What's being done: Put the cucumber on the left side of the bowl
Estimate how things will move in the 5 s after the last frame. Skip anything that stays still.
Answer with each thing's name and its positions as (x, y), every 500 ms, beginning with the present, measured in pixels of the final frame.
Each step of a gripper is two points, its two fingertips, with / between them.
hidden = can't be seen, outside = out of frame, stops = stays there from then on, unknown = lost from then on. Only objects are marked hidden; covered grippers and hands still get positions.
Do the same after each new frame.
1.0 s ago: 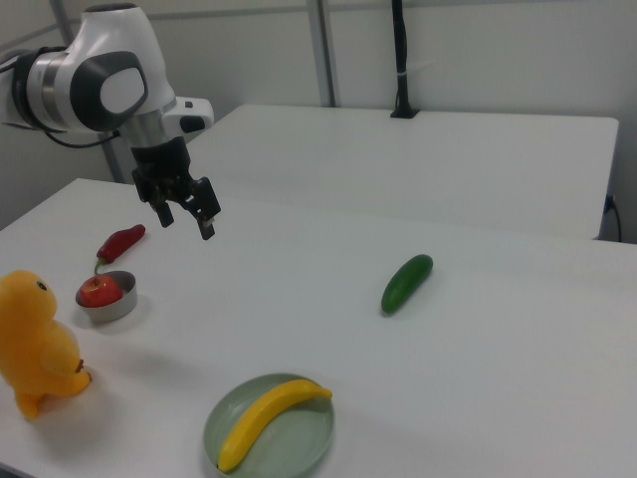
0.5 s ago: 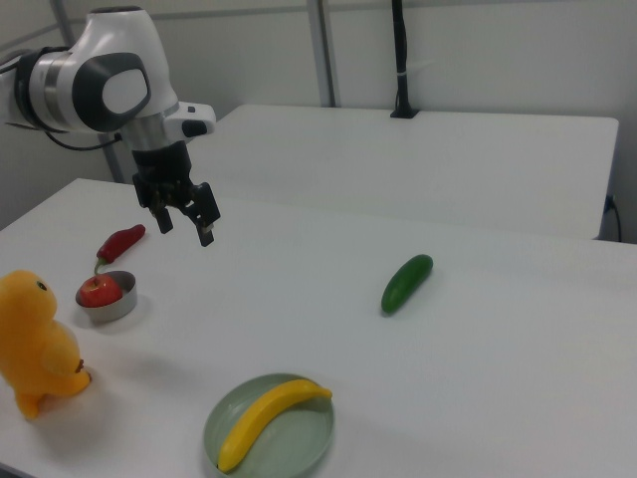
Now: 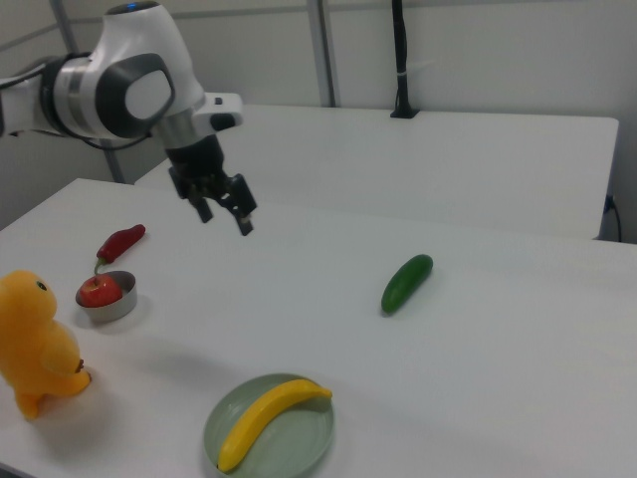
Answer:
green cucumber: (407, 284) (407, 284) (407, 284) (407, 284) (408, 283) (406, 280) (390, 260) (361, 243) (284, 240) (202, 232) (110, 214)
gripper: (248, 232)/(211, 221) (334, 238)/(296, 230) (380, 243)/(341, 236) (426, 270)/(389, 260) (427, 284)/(391, 273) (412, 288)/(394, 281) (412, 259)/(394, 253) (369, 254)/(351, 249) (296, 258)/(276, 253) (209, 224)/(190, 217) (92, 193)/(76, 183)

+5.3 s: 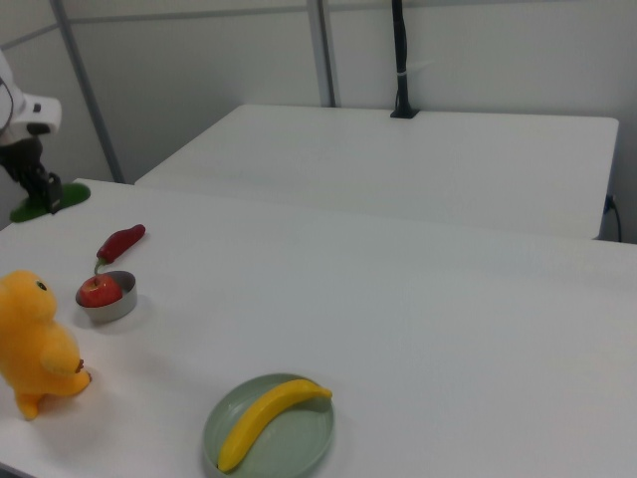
green cucumber: (50, 203) (53, 258) (61, 275) (68, 285) (72, 291) (77, 296) stops
gripper: (53, 209)/(37, 200) (54, 267)/(38, 260) (66, 285)/(49, 280) (70, 287)/(47, 281) (77, 277)/(45, 268) (117, 244)/(86, 237) (147, 239)/(116, 234) (158, 244)/(127, 240) (184, 213)/(151, 204) (208, 214)/(173, 199) (208, 219)/(172, 205)

